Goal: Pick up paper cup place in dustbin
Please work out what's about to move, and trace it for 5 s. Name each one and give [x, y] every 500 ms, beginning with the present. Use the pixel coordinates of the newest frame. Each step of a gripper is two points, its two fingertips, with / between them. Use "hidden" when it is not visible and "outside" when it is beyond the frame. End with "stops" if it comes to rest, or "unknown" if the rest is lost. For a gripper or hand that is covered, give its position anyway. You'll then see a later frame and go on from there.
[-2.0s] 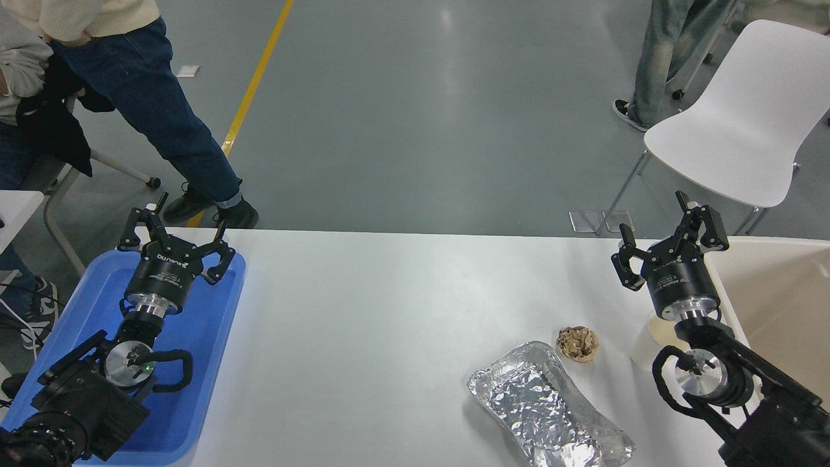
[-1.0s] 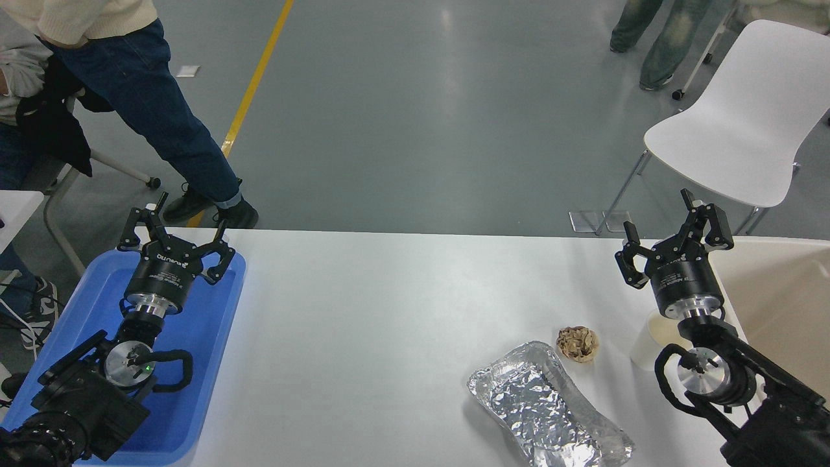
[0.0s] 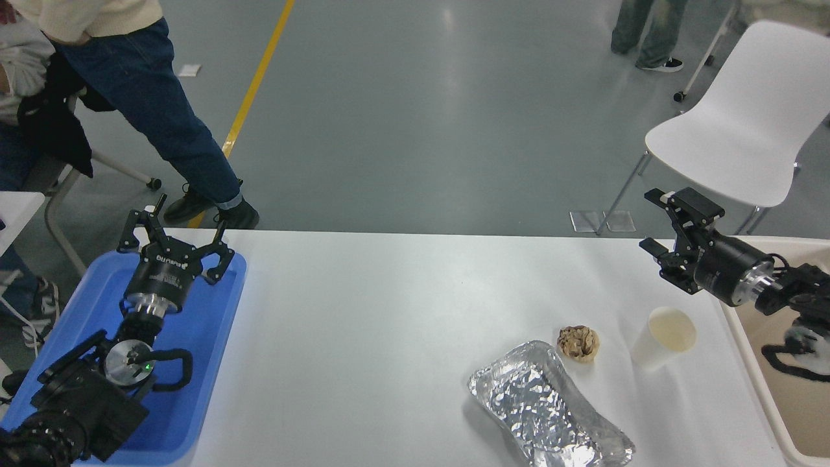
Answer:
robot's right gripper: [652, 193]/[639, 239] [634, 215]/[660, 255] [670, 231]/[729, 242] [674, 215]/[742, 204] [672, 211]/[743, 197] [667, 212]/[738, 203] [661, 228]/[723, 227] [686, 249]/[753, 254] [688, 282]/[753, 289] [679, 308]/[738, 315] [675, 332]/[726, 342]

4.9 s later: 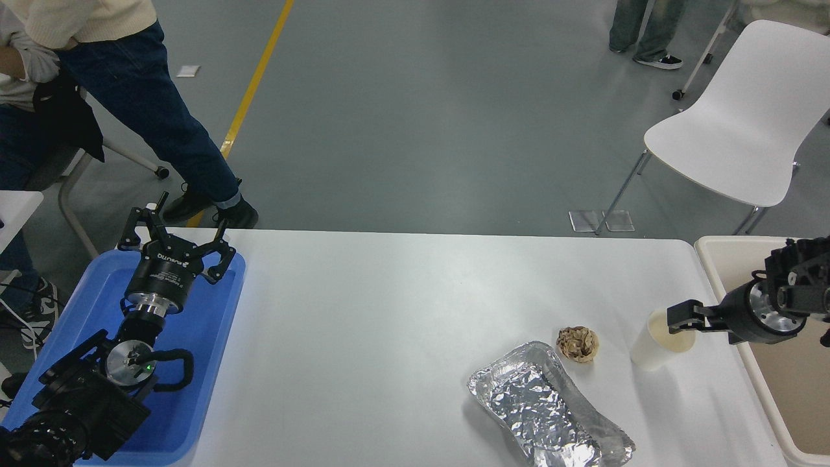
white paper cup: [663, 339] [662, 339] [671, 341] [672, 341] [663, 322] [681, 226] [689, 134] [716, 111] [816, 166] hidden hidden
robot's right gripper: [677, 330]/[730, 339] [679, 341]/[697, 345] [701, 344]/[701, 344] [705, 346]/[705, 346] [687, 327]/[687, 327] [710, 214]/[710, 214] [717, 126]/[717, 126] [741, 103]/[741, 103] outside outside outside

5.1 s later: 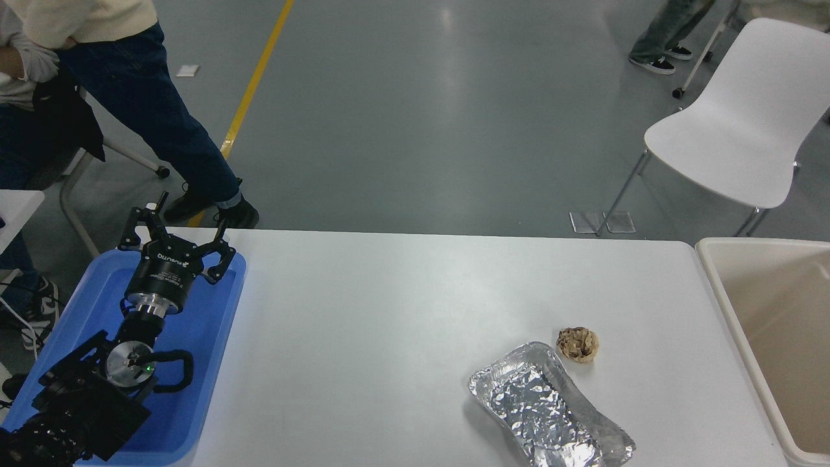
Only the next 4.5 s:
white paper cup: hidden [825, 328] hidden [811, 355] hidden hidden hidden hidden hidden hidden
robot's right gripper: outside outside outside outside outside outside [818, 297]/outside [767, 299]/outside [754, 294]/outside [699, 249]/[777, 244]

